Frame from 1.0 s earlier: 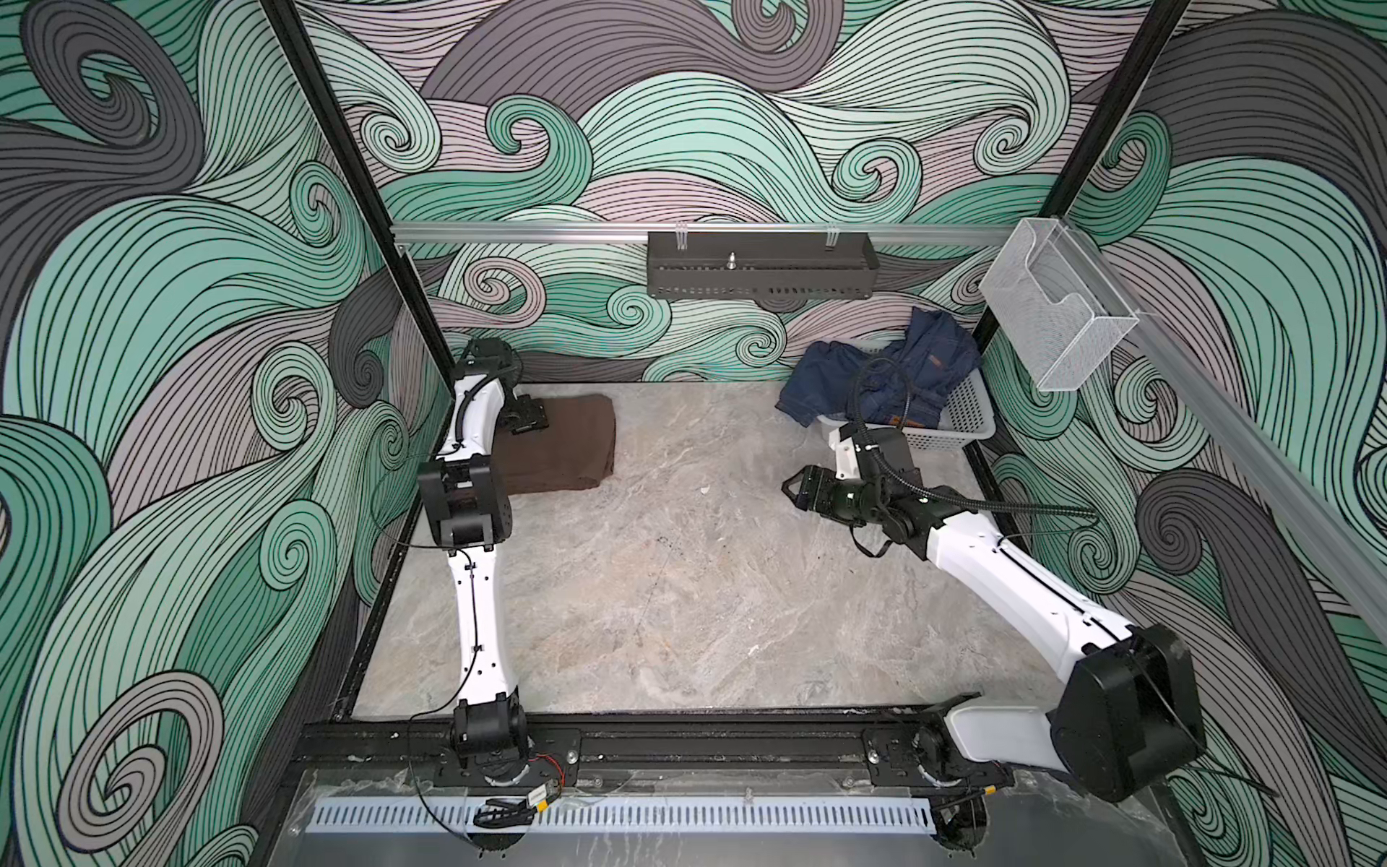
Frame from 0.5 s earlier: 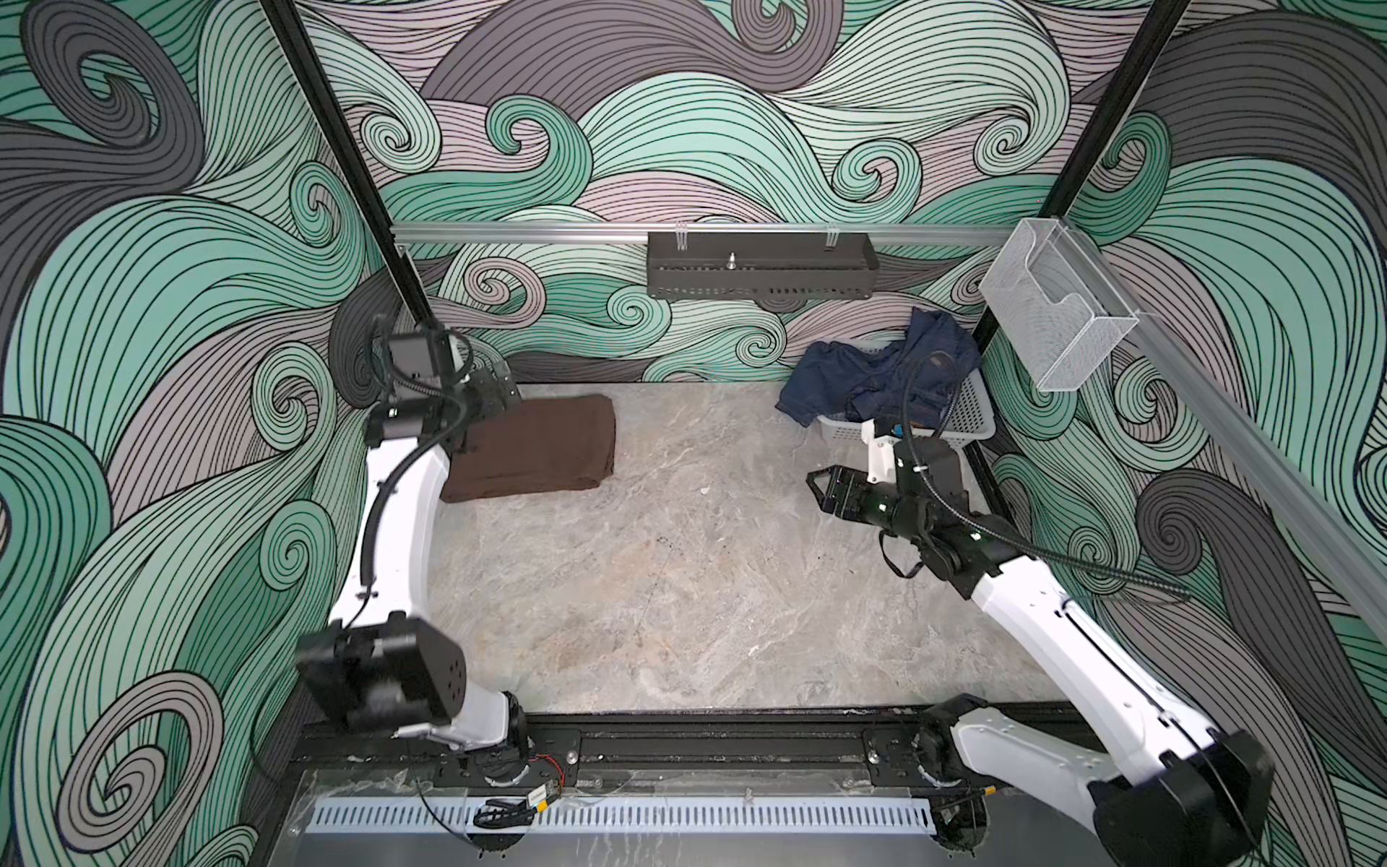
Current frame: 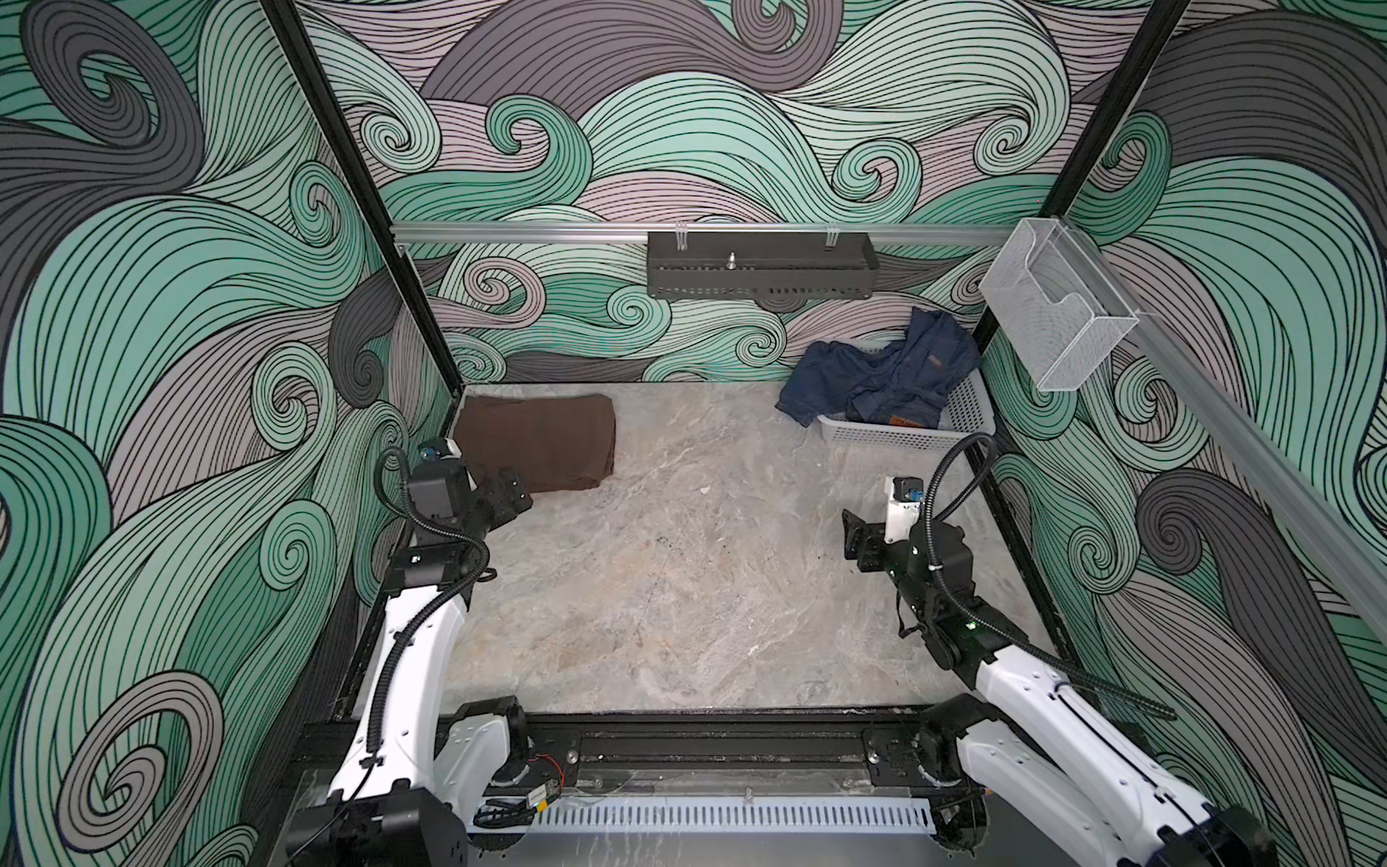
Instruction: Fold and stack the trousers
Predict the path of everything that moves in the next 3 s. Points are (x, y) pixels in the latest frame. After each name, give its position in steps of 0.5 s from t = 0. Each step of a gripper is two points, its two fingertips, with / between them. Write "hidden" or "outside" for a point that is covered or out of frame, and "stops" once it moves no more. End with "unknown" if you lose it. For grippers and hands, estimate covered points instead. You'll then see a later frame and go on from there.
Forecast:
left gripper: (531, 501)/(512, 470) (518, 529)/(501, 503) (529, 531)/(512, 507) (550, 526)/(539, 500) stops
right gripper: (847, 546)/(843, 512) (865, 535)/(873, 507) (867, 535)/(875, 507) (863, 526)/(872, 498) stops

